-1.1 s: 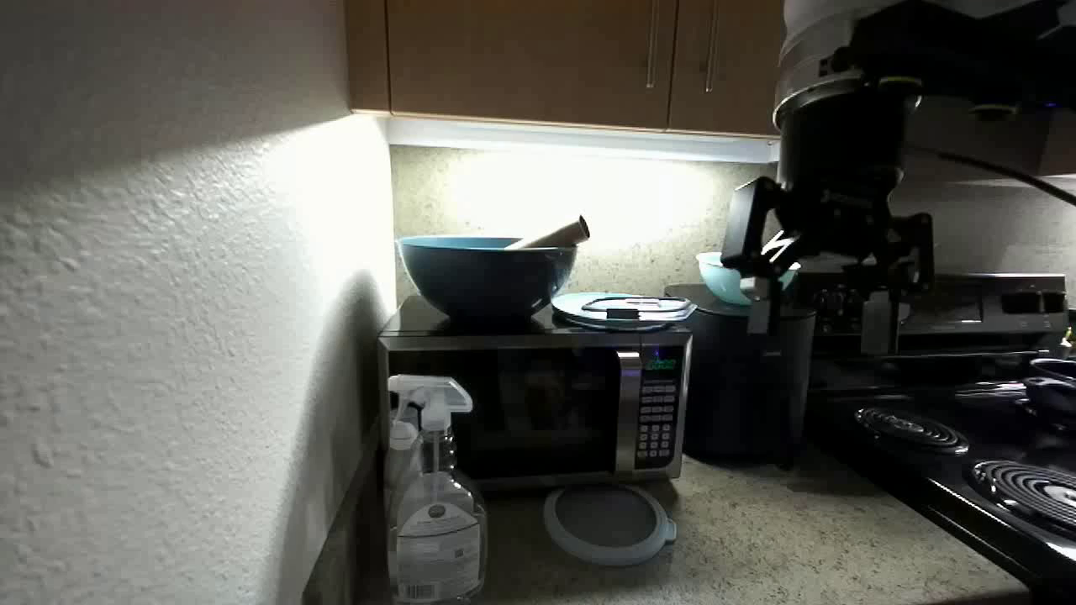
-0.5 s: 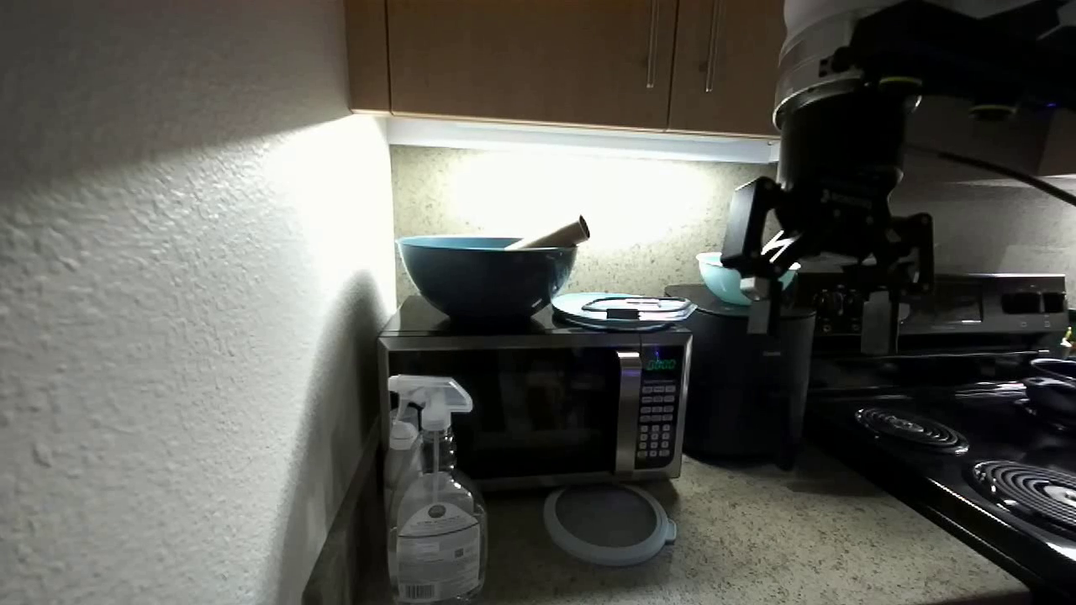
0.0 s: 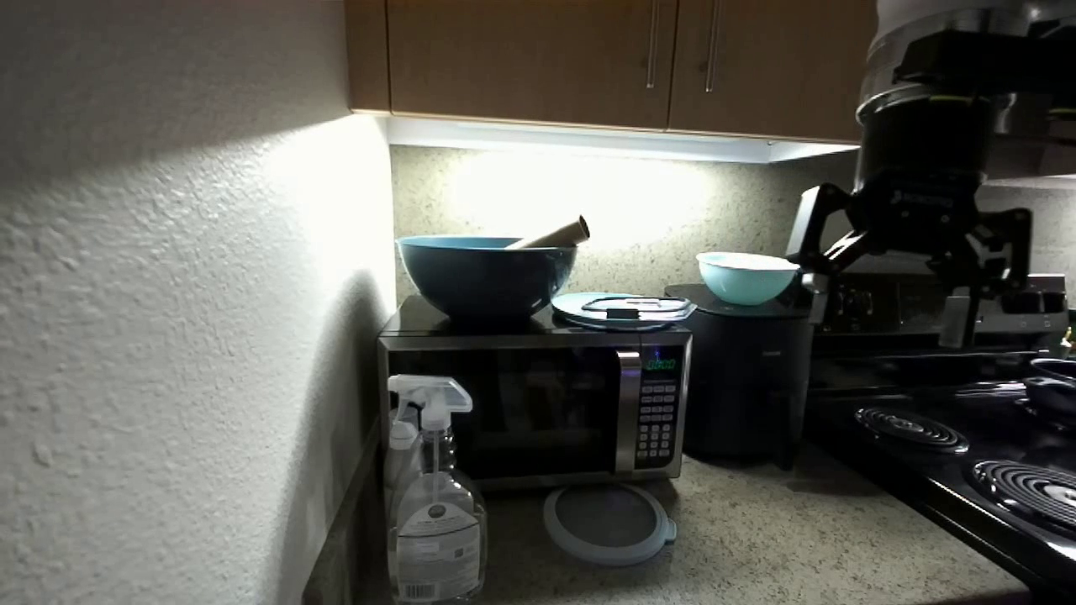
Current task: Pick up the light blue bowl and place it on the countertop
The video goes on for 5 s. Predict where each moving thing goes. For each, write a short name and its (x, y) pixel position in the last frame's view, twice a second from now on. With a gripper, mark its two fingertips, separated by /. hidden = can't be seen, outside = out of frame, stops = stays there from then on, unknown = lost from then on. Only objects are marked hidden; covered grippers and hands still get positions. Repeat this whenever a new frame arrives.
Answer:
gripper: (950, 347)/(826, 327) outside/(941, 309) (993, 287)/(877, 255) (979, 278)/(878, 259) (994, 284)/(884, 269) (908, 283)/(838, 262) (876, 273)/(818, 247) (826, 261)/(784, 226) (821, 278)/(783, 242) (810, 288)/(775, 253) (799, 294)/(763, 259)

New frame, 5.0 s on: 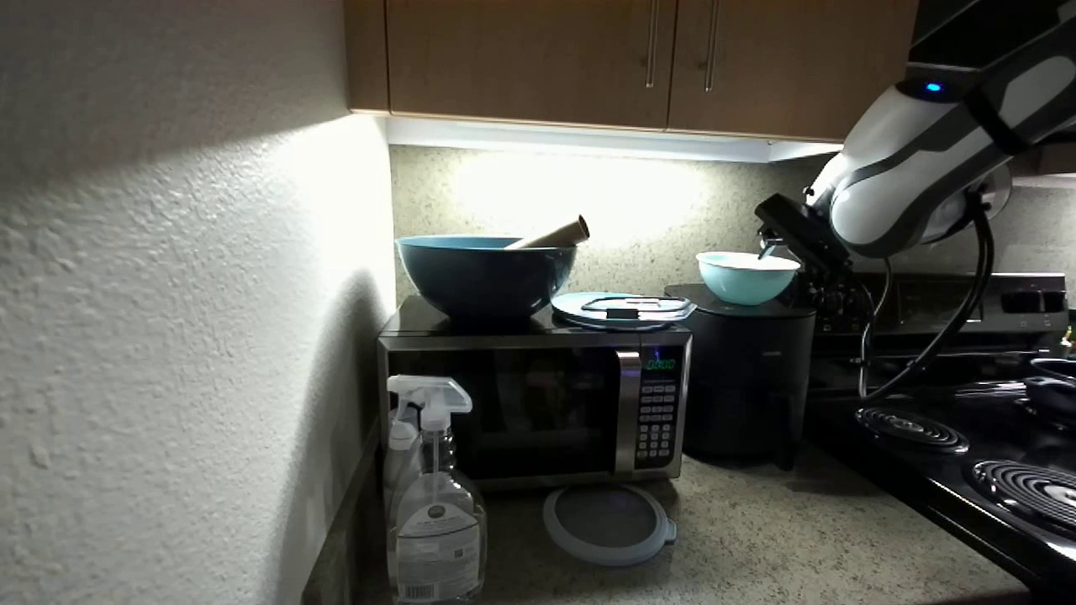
light blue bowl: (748, 277) (748, 277) (746, 277) (765, 285) (792, 295) (863, 315) (826, 329) (800, 367) (801, 408) (807, 444) (807, 456)
gripper: (799, 294)/(763, 259) (798, 295)/(766, 264) (781, 289)/(766, 274) (779, 288)/(776, 285) (851, 306)/(846, 304) (942, 320)/(936, 318) (894, 340)/(889, 337) (860, 394)/(855, 391) (856, 390)/(851, 388) (868, 472)/(863, 470) (867, 466)/(863, 464)

